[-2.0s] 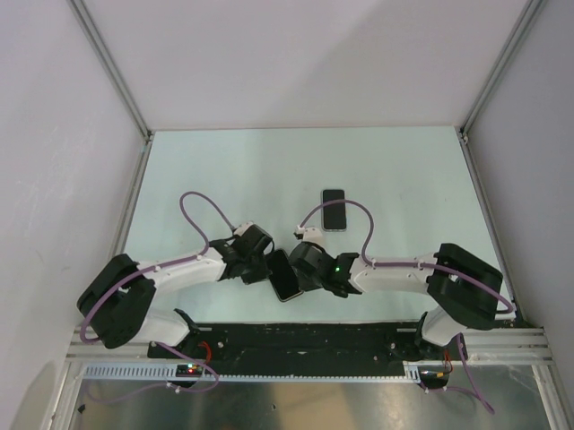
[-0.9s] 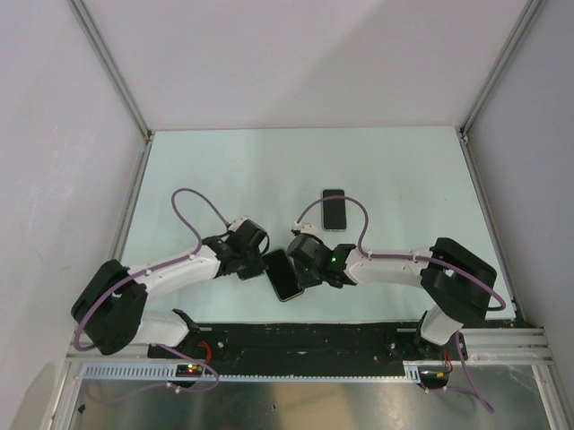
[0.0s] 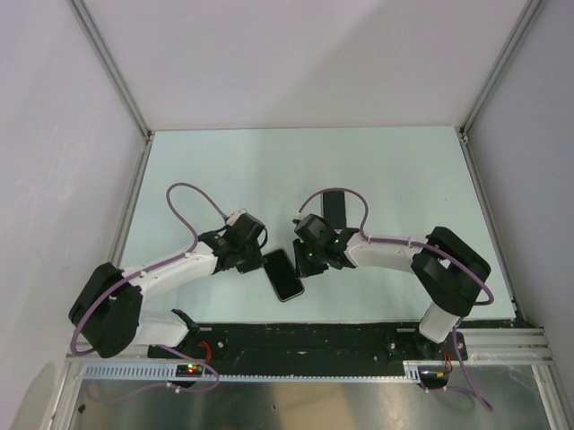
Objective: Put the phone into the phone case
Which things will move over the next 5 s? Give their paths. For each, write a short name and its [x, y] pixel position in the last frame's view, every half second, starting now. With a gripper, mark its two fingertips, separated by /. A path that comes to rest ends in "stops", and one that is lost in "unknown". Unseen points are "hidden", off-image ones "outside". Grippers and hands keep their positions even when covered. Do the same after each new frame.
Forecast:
robot's left gripper: [261, 265]/[261, 265] [261, 266]/[261, 266] [261, 271]/[261, 271] [268, 286]/[271, 285] [270, 289]/[272, 288] [269, 294]/[274, 292] [280, 288]/[285, 286] [281, 295]/[285, 293] [276, 297]/[280, 295] stops

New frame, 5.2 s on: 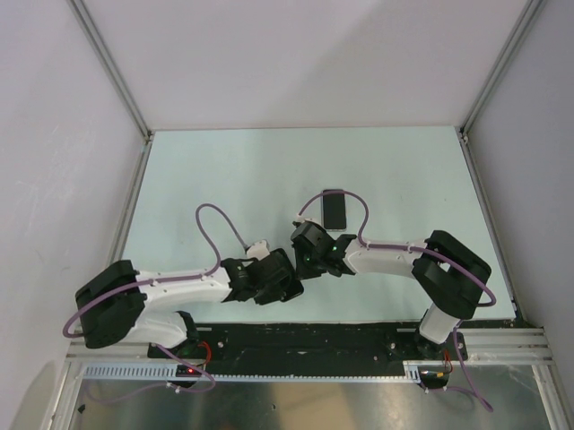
black phone in dark case: [283, 275] [283, 275] [283, 275] [284, 275] [284, 275] [285, 275] [287, 263] [292, 219] [299, 215] [303, 213] [304, 213]
robot's left gripper: [278, 298]/[280, 298] [257, 274]/[261, 272] [241, 255]/[248, 251] [213, 244]/[226, 234] [211, 247]/[225, 237] [211, 247]/[226, 237] [211, 248]/[225, 238] [213, 247]/[227, 237] [214, 248]/[228, 238] [211, 250]/[231, 237] [226, 236]/[254, 226]
robot's right gripper: [297, 276]/[298, 276] [296, 275]/[301, 274] [277, 275]/[303, 267] [267, 283]/[294, 269] [273, 283]/[299, 267] [272, 285]/[298, 270] [278, 278]/[297, 269] [282, 220]/[304, 218] [294, 214]/[315, 214] [291, 217]/[319, 215] [306, 196]/[338, 197]

